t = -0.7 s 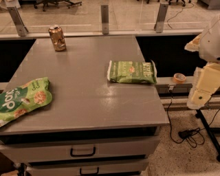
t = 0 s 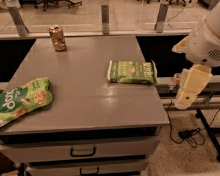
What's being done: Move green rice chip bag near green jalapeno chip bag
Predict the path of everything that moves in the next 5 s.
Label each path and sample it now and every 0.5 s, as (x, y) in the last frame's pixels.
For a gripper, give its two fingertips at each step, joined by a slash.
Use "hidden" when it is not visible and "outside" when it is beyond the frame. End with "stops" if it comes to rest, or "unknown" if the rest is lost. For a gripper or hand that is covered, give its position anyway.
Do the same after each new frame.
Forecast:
green Dang rice chip bag: (21, 101) (21, 101) (21, 101) (21, 101) (21, 101) (21, 101) (17, 100) (13, 98) (13, 97) (16, 90) (22, 74)
robot gripper with yellow fingers: (180, 106)/(173, 50) (155, 106)/(148, 52) (130, 105)/(123, 54) (104, 105)/(99, 57) (76, 106)/(75, 62) (48, 107)/(52, 66) (29, 107)/(34, 71) (19, 105)/(23, 76) (19, 104)/(23, 83) (23, 97)/(26, 84) (30, 79)/(33, 69)

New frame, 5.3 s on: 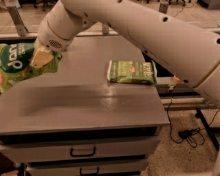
green Dang rice chip bag: (25, 64) (47, 56) (72, 48) (90, 45) (100, 46) (109, 46) (114, 47) (118, 48) stops
robot gripper with yellow fingers: (33, 66)/(36, 57) (54, 60)/(57, 51) (78, 52)/(80, 44) (96, 49)/(97, 41) (105, 49)/(107, 41) (115, 49)/(116, 41) (118, 52)/(119, 33) (118, 55)/(118, 21) (117, 52)/(118, 9) (117, 43)/(126, 0) (113, 42)/(125, 0)

